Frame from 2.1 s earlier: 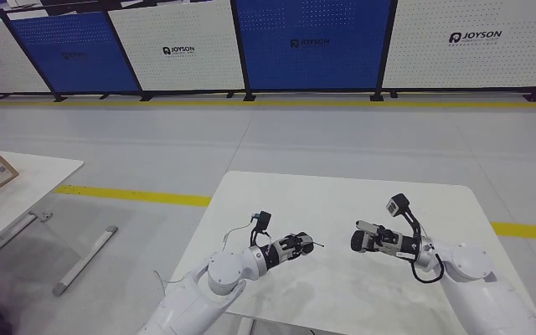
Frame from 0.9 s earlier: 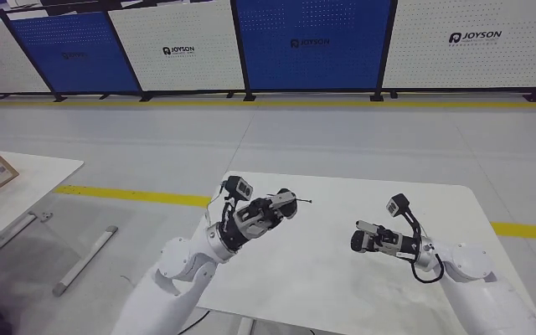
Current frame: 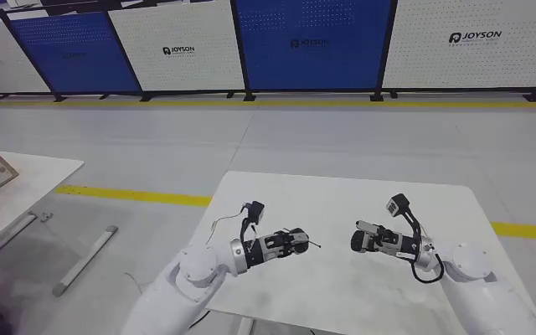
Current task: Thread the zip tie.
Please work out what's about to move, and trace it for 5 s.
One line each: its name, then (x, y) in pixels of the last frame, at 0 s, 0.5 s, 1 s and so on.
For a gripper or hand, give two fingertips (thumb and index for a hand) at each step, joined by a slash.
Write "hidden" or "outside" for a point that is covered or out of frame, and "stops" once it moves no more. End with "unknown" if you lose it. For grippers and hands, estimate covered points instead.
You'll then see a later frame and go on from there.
black zip tie: (302, 238) (301, 237) (299, 239) (297, 242) (298, 235) (298, 222) (293, 211) (279, 198) (270, 191) (291, 213) (295, 221)
robot's left gripper: (309, 235)/(309, 235) (308, 235)/(308, 235) (304, 243)/(304, 242) (301, 241)/(301, 241) (303, 241)/(303, 240) (300, 211)/(300, 211) (300, 210)/(300, 209) (288, 193)/(288, 193) (270, 180)/(270, 180) (300, 211)/(300, 211) (302, 216)/(302, 216)

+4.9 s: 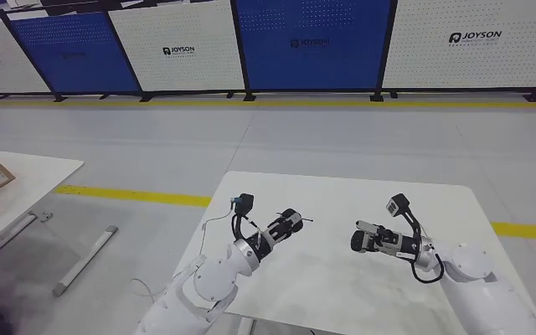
black zip tie: (295, 217) (296, 228) (296, 232) (293, 234) (291, 225) (293, 227) (299, 234) (302, 234) (306, 233) stops
robot's left gripper: (300, 213)/(301, 213) (299, 224)/(299, 224) (303, 230)/(303, 230) (301, 235)/(301, 235) (298, 220)/(298, 220) (297, 225)/(297, 225) (302, 230)/(302, 230) (313, 237)/(313, 237) (311, 230)/(312, 230) stops
robot's right gripper: (359, 223)/(351, 240) (359, 223)/(351, 240) (359, 223)/(351, 240) (359, 223)/(351, 240) (359, 223)/(351, 240) (359, 223)/(351, 240) (359, 223)/(351, 240) (359, 223)/(351, 240) (359, 223)/(351, 240) (359, 222)/(354, 237) (379, 233)/(397, 247)

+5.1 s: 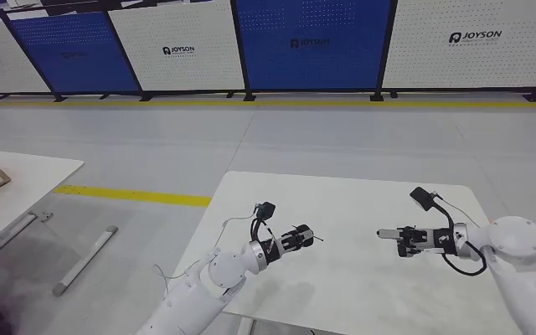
robot's right gripper: (379, 233)/(397, 247) (385, 234)/(413, 244) (398, 226)/(442, 244) (394, 228)/(438, 242) (393, 229)/(437, 245) (392, 229)/(433, 245) (388, 228)/(430, 241) (387, 227)/(428, 241) (393, 226)/(425, 239) (398, 229)/(422, 240) (398, 230)/(423, 242)

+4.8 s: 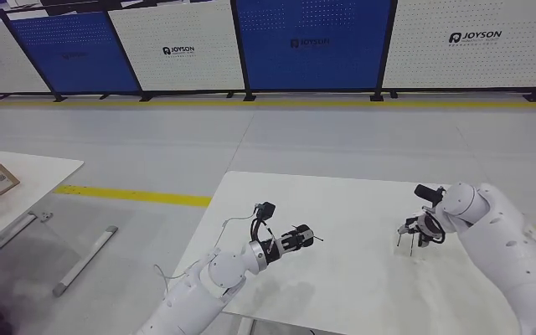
black zip tie: (412, 244) (412, 244) (412, 244) (412, 244) (412, 243) (411, 241) (411, 236) (410, 233) (410, 232) (414, 231) (422, 224)
robot's right gripper: (397, 230)/(420, 241) (399, 232)/(421, 243) (400, 234)/(421, 244) (403, 236)/(417, 243) (404, 238)/(417, 245) (411, 242)/(411, 242) (409, 236)/(409, 236) (407, 230)/(408, 230) (410, 234)/(411, 234) (410, 234)/(411, 234) (421, 219)/(422, 220)

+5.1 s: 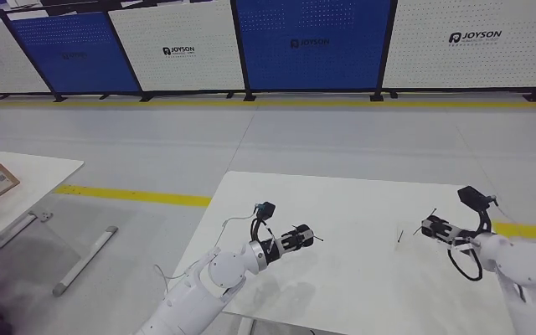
black zip tie: (425, 222) (421, 226) (414, 226) (406, 228) (405, 220) (402, 219) (401, 219) (397, 221) (393, 226) (386, 231) (385, 233)
robot's left gripper: (314, 231)/(314, 231) (314, 231)/(314, 231) (314, 231)/(314, 231) (314, 231)/(314, 231) (314, 231)/(314, 231) (314, 231)/(314, 231) (314, 231)/(314, 231) (314, 231)/(314, 231) (314, 231)/(314, 231) (314, 231)/(314, 231) (323, 243)/(324, 243)
robot's right gripper: (422, 222)/(422, 223) (418, 228)/(418, 228) (410, 225)/(410, 225) (401, 228)/(401, 228) (397, 219)/(397, 219) (397, 219)/(397, 219) (397, 218)/(397, 218) (394, 220)/(394, 220) (388, 225)/(388, 225) (383, 229)/(383, 229) (383, 229)/(383, 229)

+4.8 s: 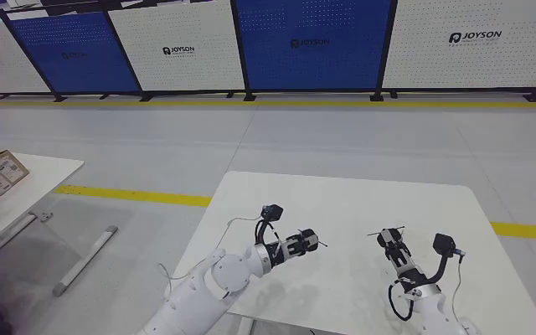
black zip tie: (386, 231) (384, 234) (374, 239) (360, 242) (354, 241) (353, 240) (350, 240) stops
robot's right gripper: (383, 229)/(383, 229) (383, 229)/(383, 229) (365, 240)/(365, 240) (361, 239)/(362, 239) (352, 240)/(352, 240) (350, 237)/(350, 238) (347, 237)/(347, 237) (347, 237)/(347, 237) (350, 238)/(350, 238) (346, 237)/(346, 237) (345, 238)/(345, 238)

